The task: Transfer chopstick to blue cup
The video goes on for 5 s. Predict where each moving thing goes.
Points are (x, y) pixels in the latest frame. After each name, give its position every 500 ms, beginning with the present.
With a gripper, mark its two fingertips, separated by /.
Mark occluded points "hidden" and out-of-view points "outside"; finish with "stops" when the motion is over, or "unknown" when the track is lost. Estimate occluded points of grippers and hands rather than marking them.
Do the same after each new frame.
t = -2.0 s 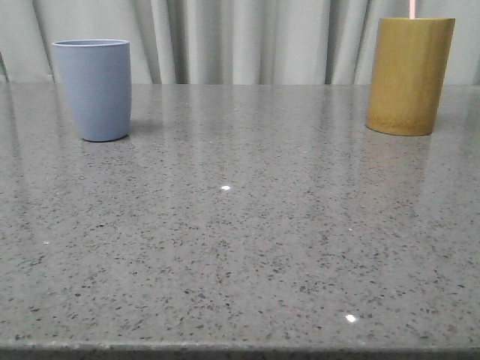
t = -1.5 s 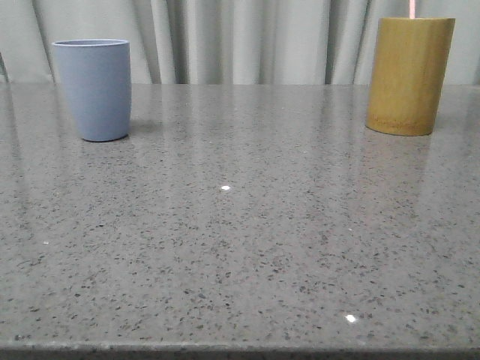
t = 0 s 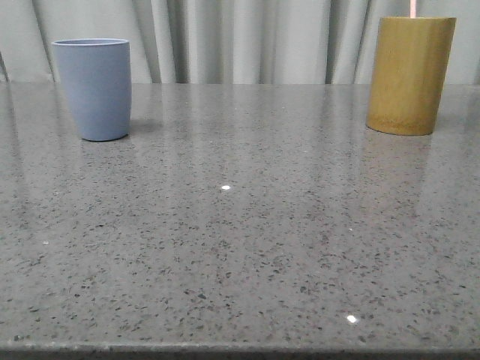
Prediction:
blue cup: (96, 89) (96, 89) (96, 89) (96, 89) (96, 89) (96, 89) (113, 80) (198, 70) (224, 69) (231, 82) (232, 85)
left gripper: outside outside outside outside outside (41, 68)/(79, 58) (71, 62)/(81, 57) (160, 54)/(170, 49) (188, 52)/(200, 47) (192, 36)/(219, 29) outside

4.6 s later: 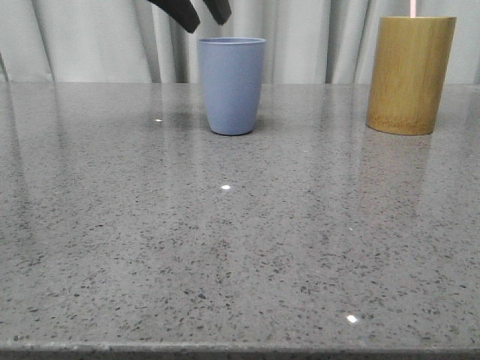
pink chopstick: (411, 43) (411, 43) (411, 43) (411, 43) (411, 43) (411, 43) (411, 43) (411, 43) (412, 27) (415, 6) hidden

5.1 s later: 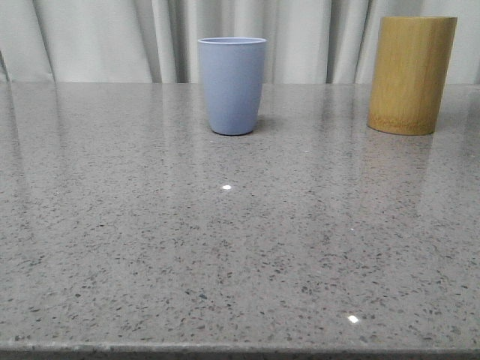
pink chopstick: hidden hidden (227, 20) (224, 28) (221, 36) (219, 42) stops

